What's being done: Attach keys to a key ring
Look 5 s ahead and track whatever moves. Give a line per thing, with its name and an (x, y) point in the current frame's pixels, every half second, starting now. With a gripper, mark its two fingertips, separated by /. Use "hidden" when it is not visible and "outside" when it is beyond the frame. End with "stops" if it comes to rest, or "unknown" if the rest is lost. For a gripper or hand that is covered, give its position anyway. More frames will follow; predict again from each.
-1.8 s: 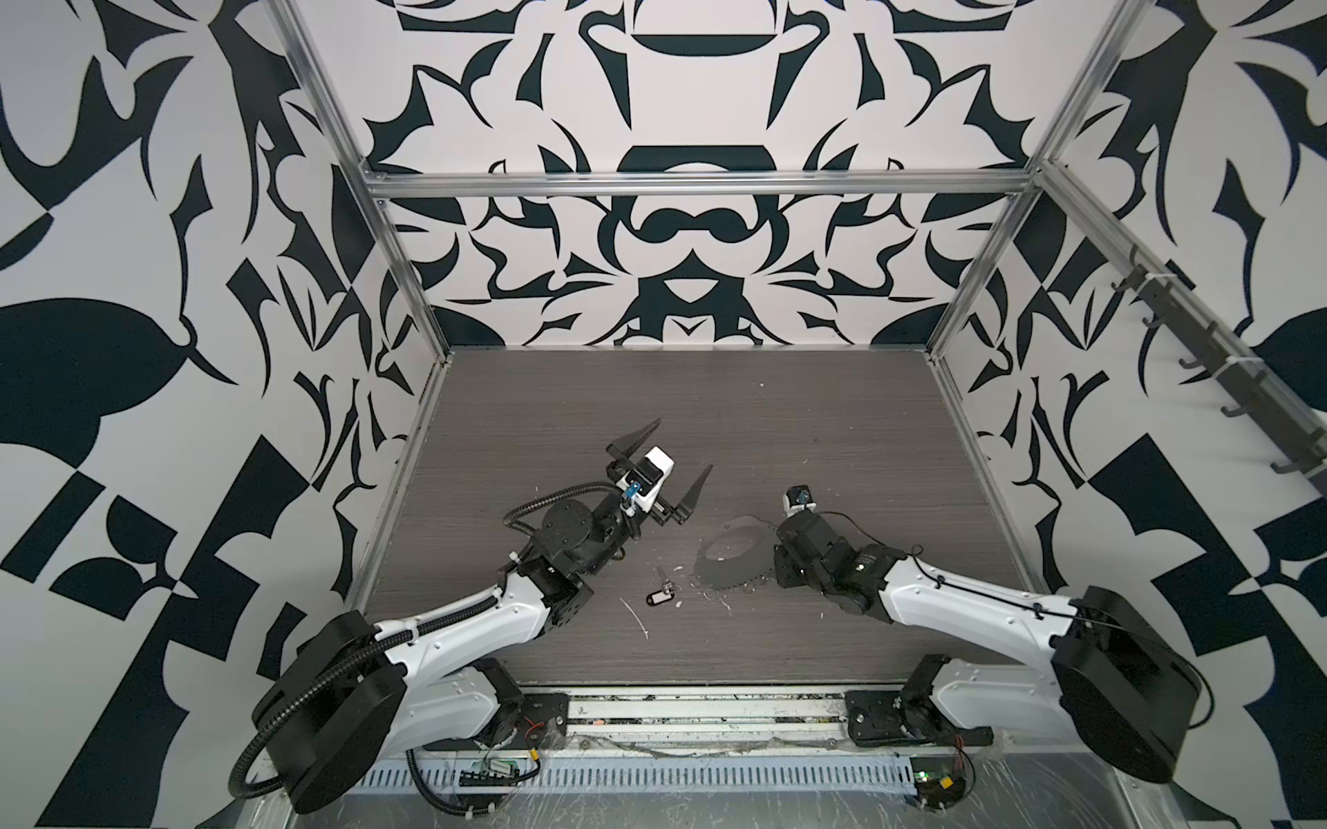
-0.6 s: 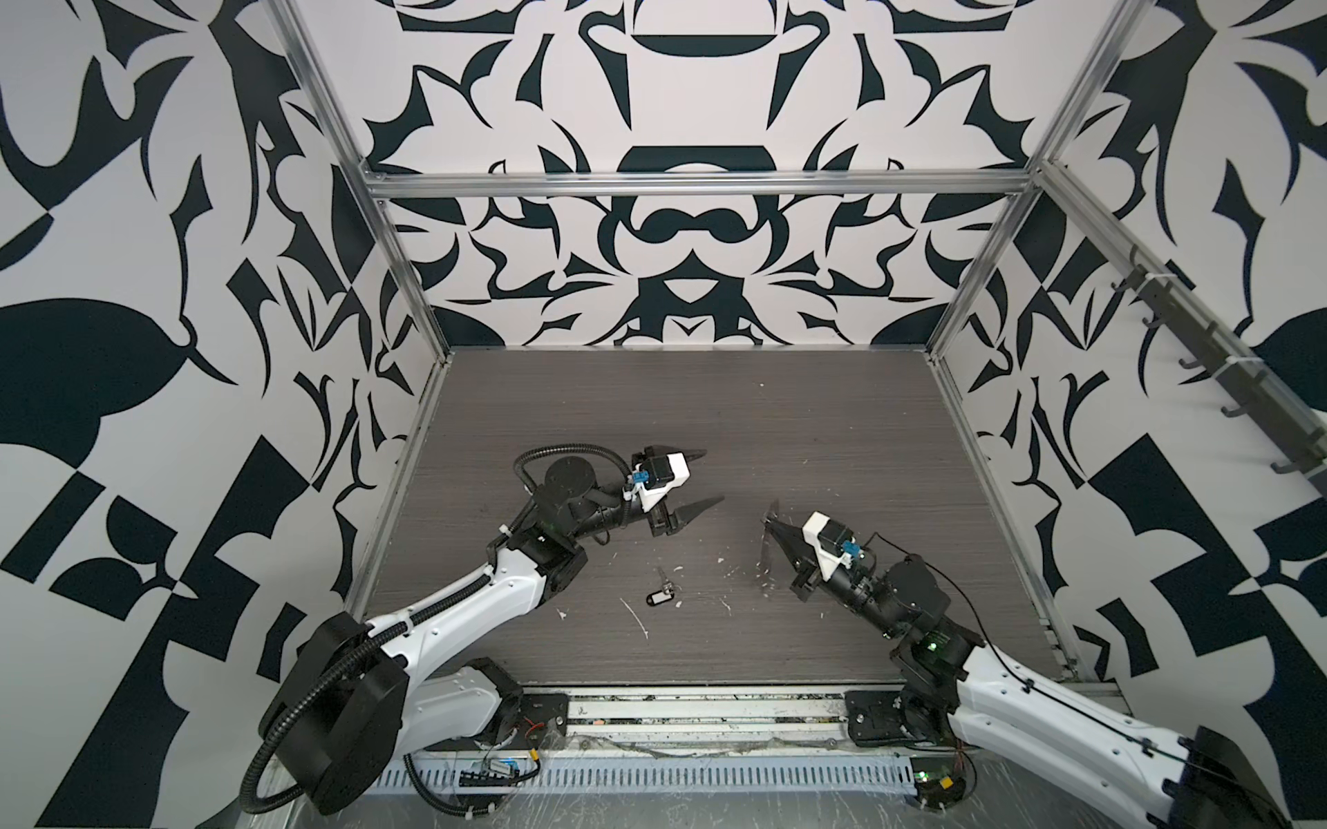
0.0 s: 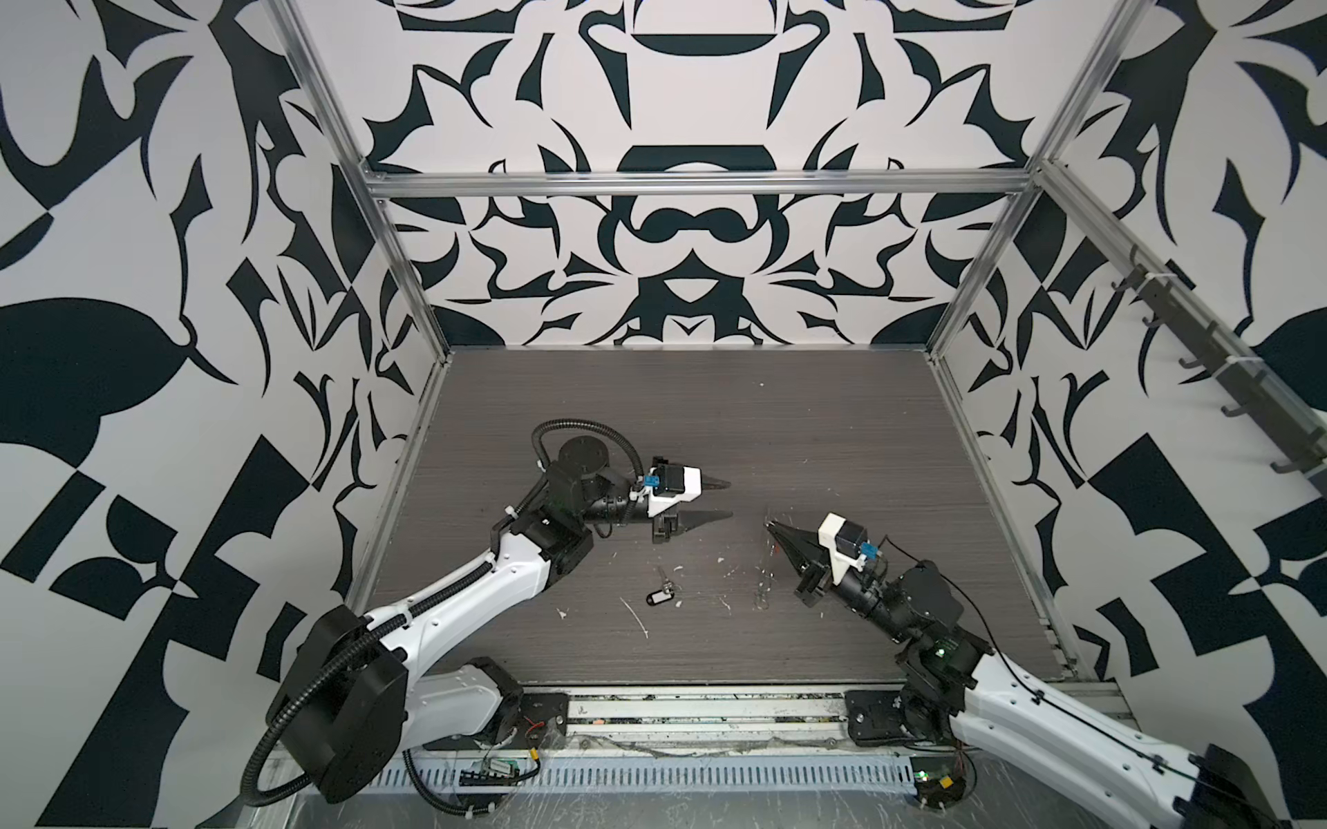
metal key ring plate: (767, 560) (757, 555) (746, 562) (746, 564) (748, 562) (749, 561) (745, 537) (738, 499) (659, 437) (663, 444) (667, 449)
robot's left gripper: (729, 486)/(731, 512) (744, 515)/(743, 528) (752, 523)/(752, 532) (753, 524)/(752, 535) (757, 529)/(757, 534) (756, 531)/(756, 531) (746, 513)/(746, 513) (729, 467)/(729, 467) (663, 413)/(663, 413) stops
robot's right gripper: (771, 526)/(771, 526) (769, 529)/(769, 529) (759, 531)/(759, 531) (760, 532)/(760, 532) (760, 533)/(760, 533) (760, 534)/(760, 534) (784, 520)/(791, 512) (776, 520)/(784, 513) (733, 535)/(738, 529) (697, 594)/(705, 584) (676, 574)/(689, 561)

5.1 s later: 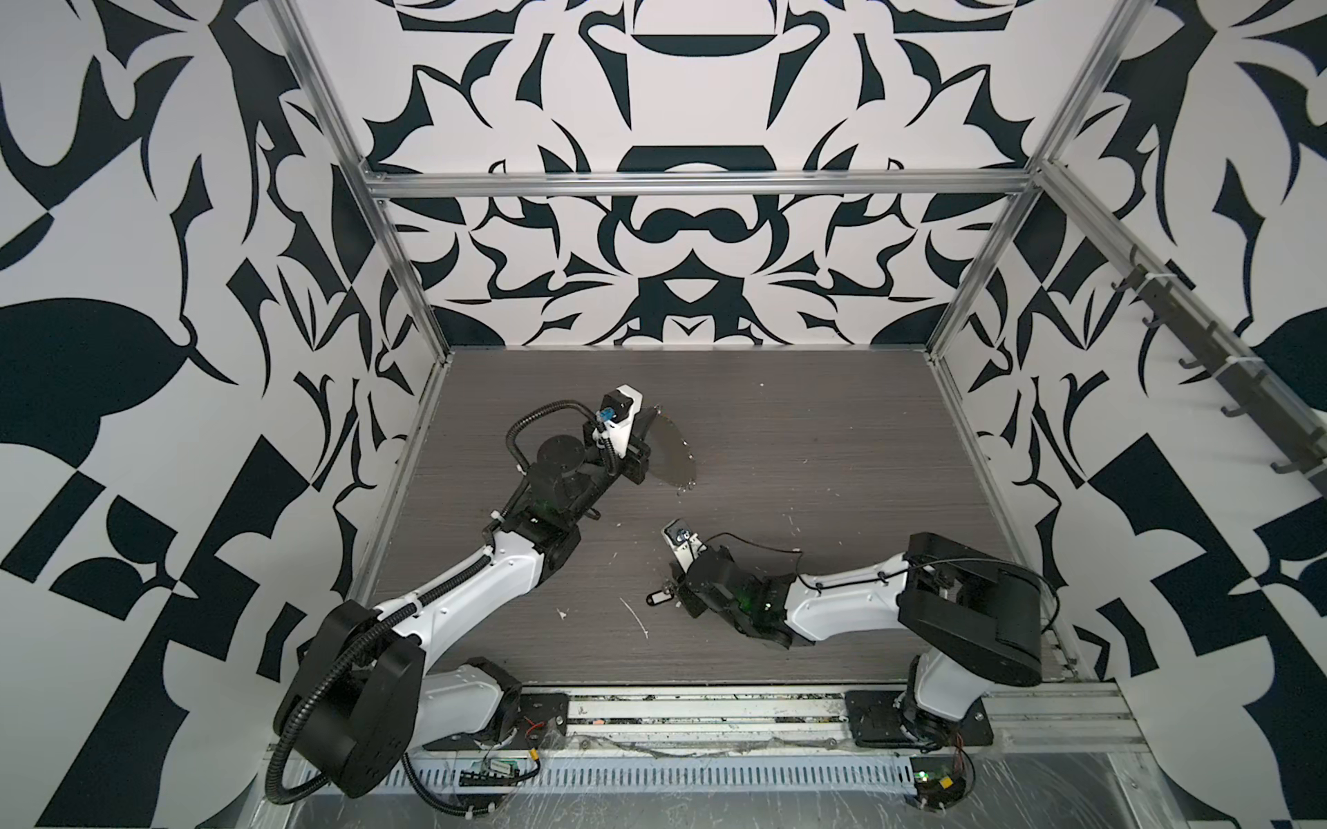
key with black tag: (661, 593) (661, 594) (674, 599) (691, 604) (707, 609) (704, 607) stops
robot's right gripper: (674, 565)/(688, 554) (669, 559)/(684, 548) (660, 581)/(676, 564) (689, 604)/(711, 580) (730, 617)/(757, 594) (705, 617)/(733, 593) (704, 611)/(733, 587) (710, 601)/(732, 582) (708, 577)/(730, 552) (717, 591)/(724, 568) (707, 591)/(710, 574)

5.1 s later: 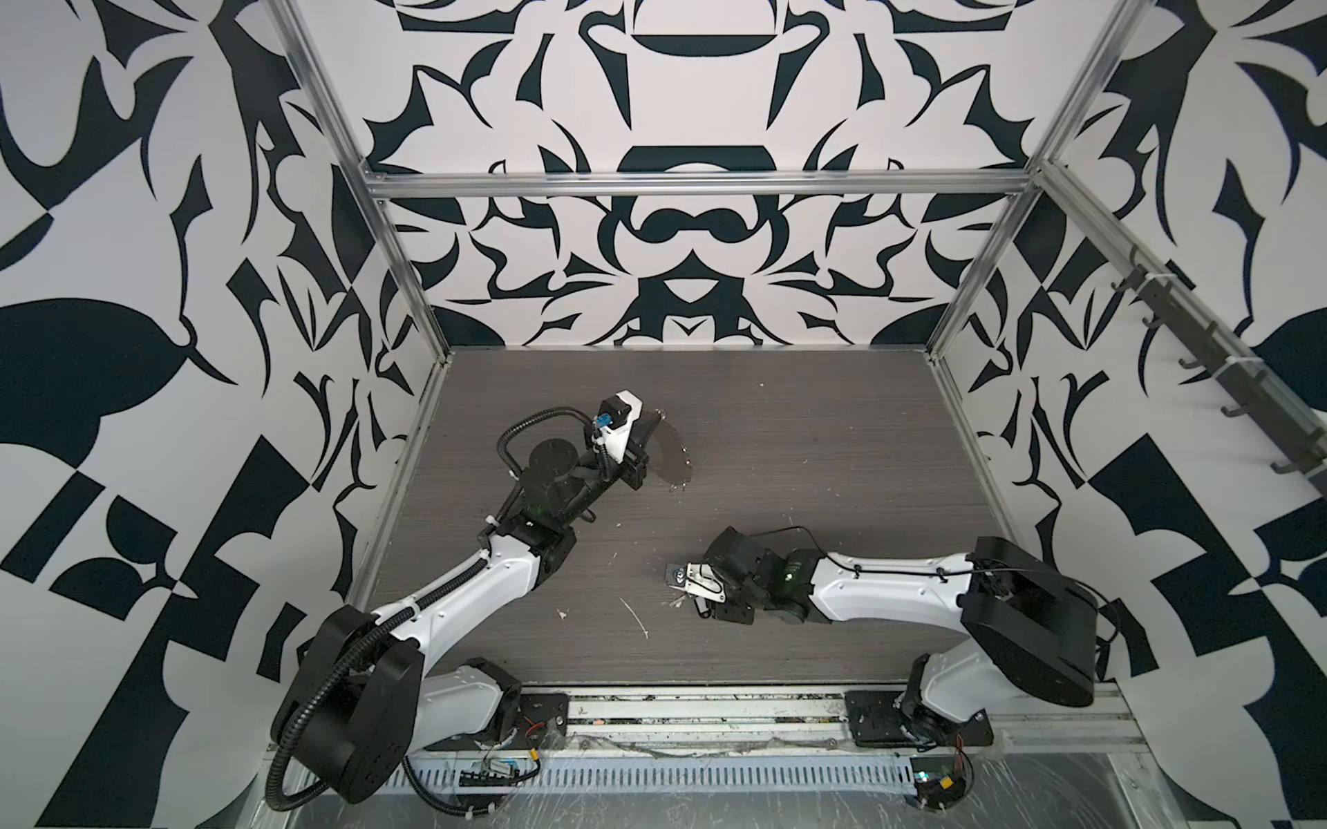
metal key ring plate: (663, 450) (663, 450) (663, 450) (663, 450) (663, 450) (666, 452) (667, 452) (673, 457) (682, 468) (703, 496) (725, 527)
key with black tag: (695, 603) (695, 603) (695, 603) (695, 603) (695, 603) hidden (709, 574) (725, 545) (756, 512) (786, 505) (760, 510)
robot's left gripper: (657, 415)/(657, 415) (656, 415)/(656, 415) (656, 415)/(656, 415) (657, 415)/(657, 415) (657, 415)/(657, 415) (657, 415)/(657, 415) (657, 416)/(657, 416) (664, 421)/(664, 421) (675, 432)/(675, 432) (700, 460)/(700, 460) (728, 496)/(728, 496)
robot's right gripper: (707, 593)/(709, 576) (703, 597)/(705, 580) (700, 591)/(700, 583) (698, 595)/(698, 586) (702, 594)/(702, 585) (702, 588)/(702, 588) (700, 577)/(700, 577) (718, 540)/(718, 540) (766, 512)/(766, 512) (794, 502)/(794, 502) (764, 504)/(764, 504)

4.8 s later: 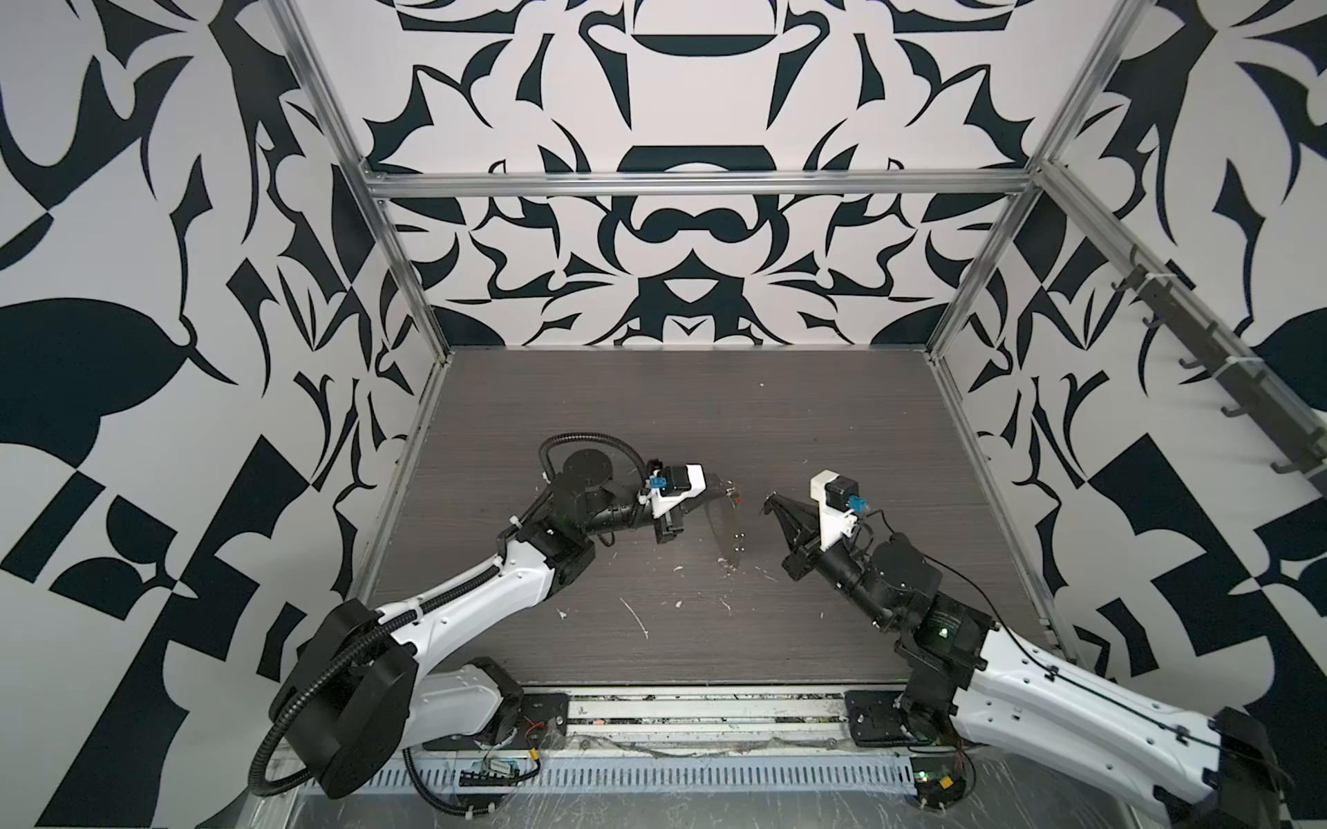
metal key ring plate: (724, 522) (728, 535) (734, 545) (736, 549) (738, 549) (737, 544) (737, 543) (739, 546) (739, 544) (736, 536) (736, 531)
key with black tag: (767, 504) (749, 520) (744, 526) (744, 531) (743, 531) (742, 528) (744, 525) stops
robot's left gripper: (723, 488)/(723, 488) (731, 506)/(731, 506) (735, 514)/(735, 514) (737, 516)/(737, 516) (737, 516)/(737, 516) (737, 518)/(737, 518) (737, 518)/(737, 518) (738, 519)/(738, 519) (739, 517)/(739, 517) (739, 505)/(739, 505) (739, 499)/(739, 499)
robot's right gripper: (773, 497)/(773, 497) (755, 515)/(755, 515) (748, 525)/(748, 525) (749, 530)/(749, 530) (748, 531)/(748, 531) (749, 528)/(749, 528) (751, 526)/(751, 526) (752, 525)/(752, 525) stops

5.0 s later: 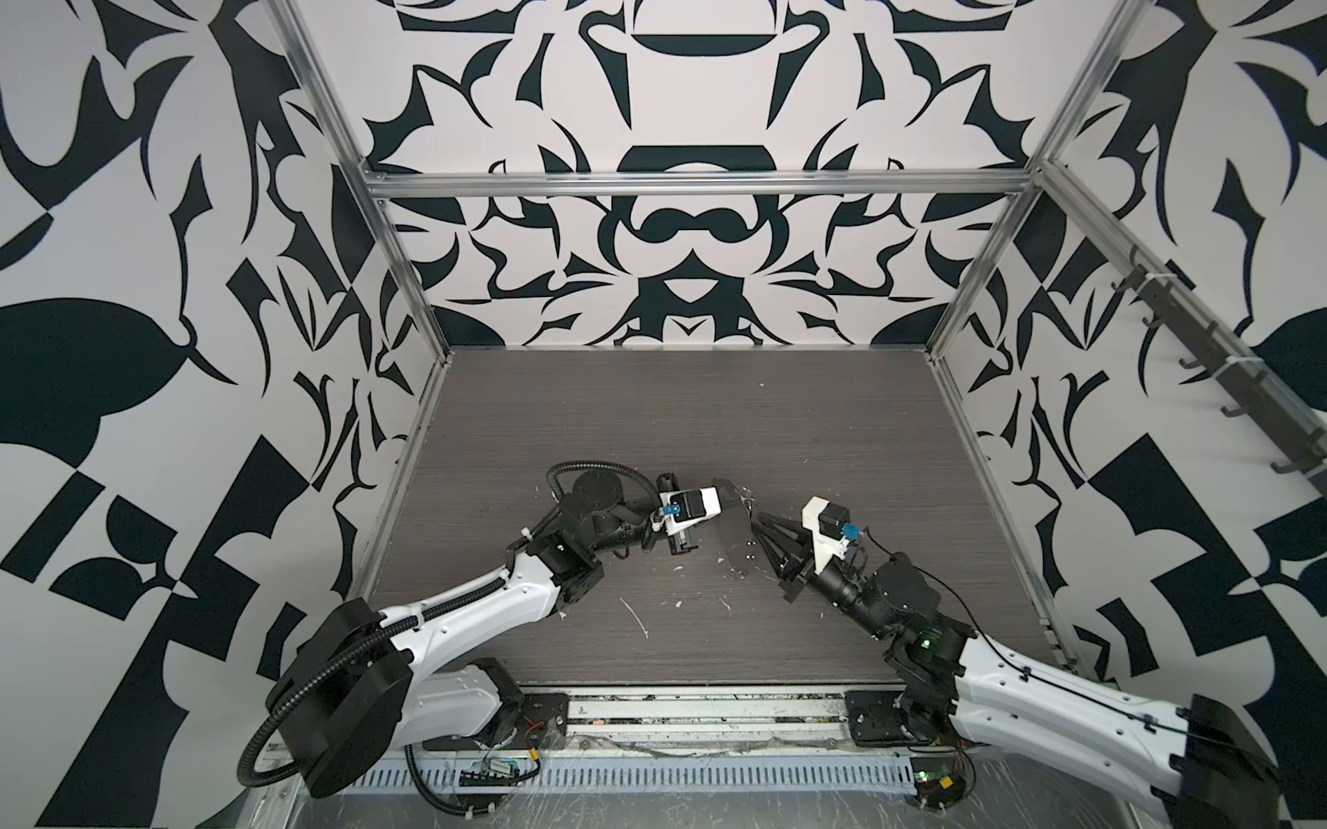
metal key ring plate: (736, 531) (734, 535) (732, 535) (732, 531) (734, 535) (738, 533) (736, 539) (735, 544) (741, 543) (757, 533) (764, 537)
robot's right gripper: (752, 524)/(759, 516) (739, 529)/(748, 518) (743, 516)/(755, 503) (746, 513)/(756, 503) (744, 510)/(750, 503) (749, 507)/(750, 506) (751, 508)/(751, 508) (749, 513)/(749, 512) (758, 520)/(759, 520) (768, 508)/(769, 508) (777, 504)/(778, 504)

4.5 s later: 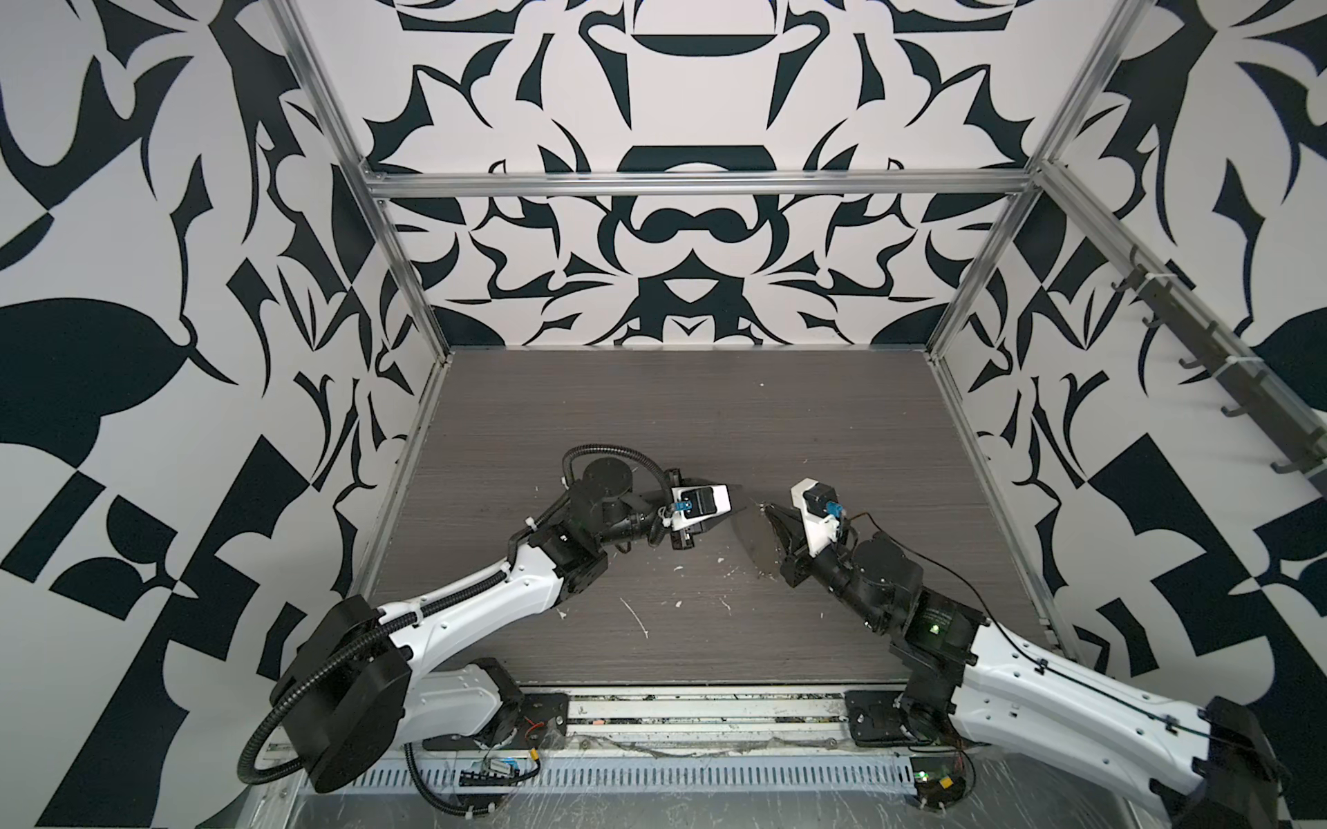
robot's left gripper: (739, 486)/(743, 503) (742, 488)/(745, 502) (764, 503)/(765, 517) (772, 512)/(773, 525) (776, 514)/(776, 527) (776, 511)/(777, 518) (777, 507)/(778, 516) (776, 509)/(776, 509) (774, 508)/(774, 508) (773, 506)/(773, 506) (773, 496)/(774, 505)
robot's right gripper: (768, 508)/(769, 508) (777, 504)/(778, 504) (795, 503)/(796, 503) stops

